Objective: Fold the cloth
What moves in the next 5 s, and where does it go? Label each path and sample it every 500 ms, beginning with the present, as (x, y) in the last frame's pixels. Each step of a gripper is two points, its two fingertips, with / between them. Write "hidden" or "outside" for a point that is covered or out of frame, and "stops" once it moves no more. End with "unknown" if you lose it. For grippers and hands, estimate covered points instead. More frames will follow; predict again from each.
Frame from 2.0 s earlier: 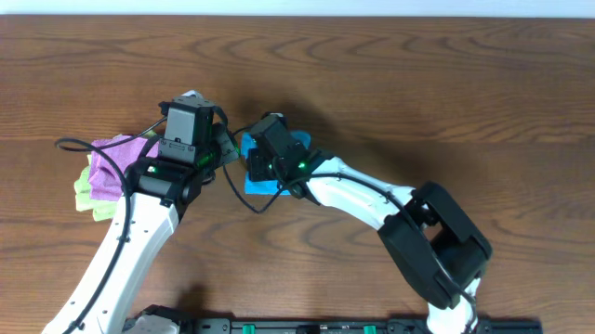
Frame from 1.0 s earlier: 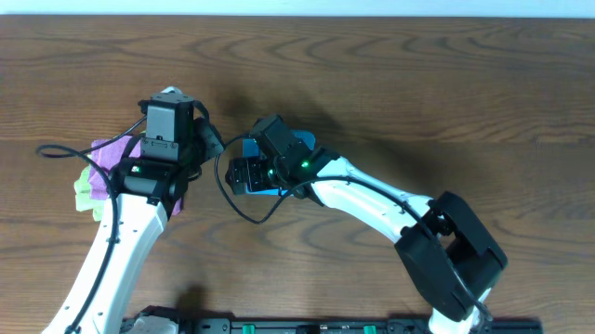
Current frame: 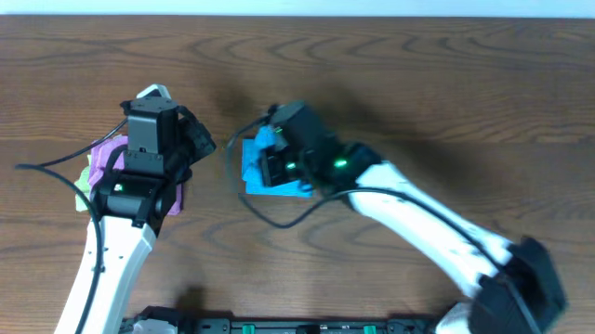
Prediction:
robot's left gripper: (196, 127)/(196, 127) (191, 132)/(191, 132) (191, 147)/(192, 147) (189, 154)/(192, 153) (186, 178)/(210, 157) (221, 192)/(232, 167) (245, 205)/(257, 172) (252, 202)/(262, 169) (258, 191)/(266, 159) (262, 188)/(269, 161) (268, 185)/(270, 180)
robot's right gripper: (261, 162)/(261, 162) (369, 148)/(369, 148) (412, 212)/(412, 212) (426, 207)/(474, 222) (433, 205)/(482, 223) stops

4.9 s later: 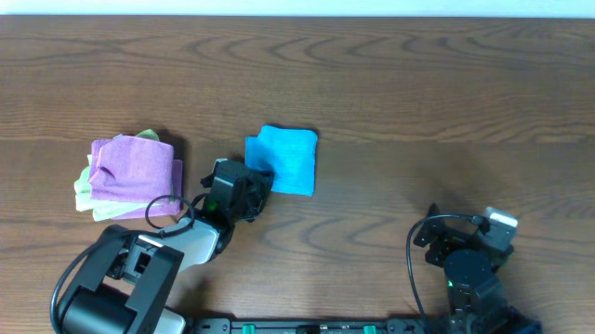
blue cloth: (282, 161) (284, 167) (291, 173) (251, 161) (216, 144) (180, 134) (153, 141) (144, 147) (137, 153) (132, 158) (132, 161)
robot's left gripper: (267, 186)/(271, 176) (271, 184)/(272, 184) (273, 180)/(274, 180) (243, 162)/(243, 161) (207, 138)/(208, 138) (172, 137)/(173, 137) (141, 143)/(141, 142) (136, 152)/(137, 151) (117, 164)/(117, 163) (117, 179)/(118, 178) (104, 193)/(119, 176)

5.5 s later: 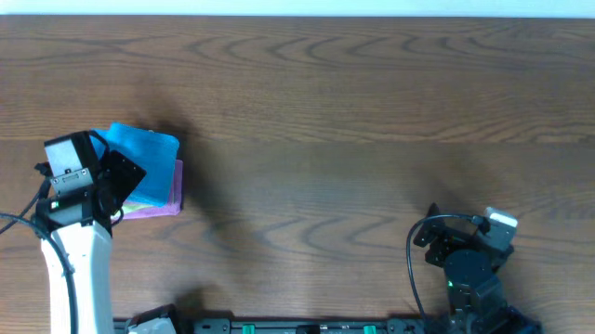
robot's left gripper: (94, 206)/(126, 169) (91, 200)/(124, 162) (116, 172)/(156, 148) (119, 168)/(166, 150) (133, 198)/(185, 195) (151, 220)/(200, 226) (157, 238)/(204, 246) (150, 240)/(196, 238) stops
robot's right gripper: (433, 205)/(482, 223) (433, 205)/(482, 223) (433, 205)/(482, 223) (433, 205)/(482, 223) (434, 205)/(482, 223) (433, 205)/(482, 223) (433, 205)/(482, 223) (433, 205)/(482, 223) (433, 205)/(482, 223) (441, 224)/(490, 241) (424, 233)/(473, 238)

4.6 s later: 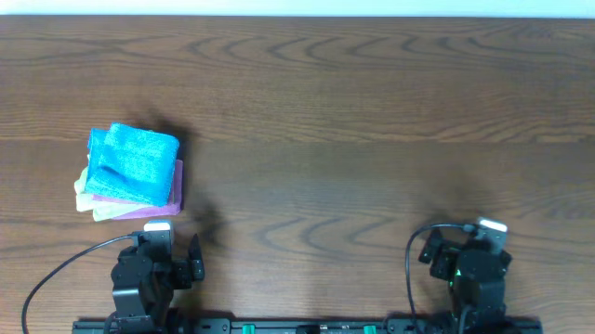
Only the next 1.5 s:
robot's right gripper: (435, 227)/(484, 241) (424, 233)/(473, 237) stops

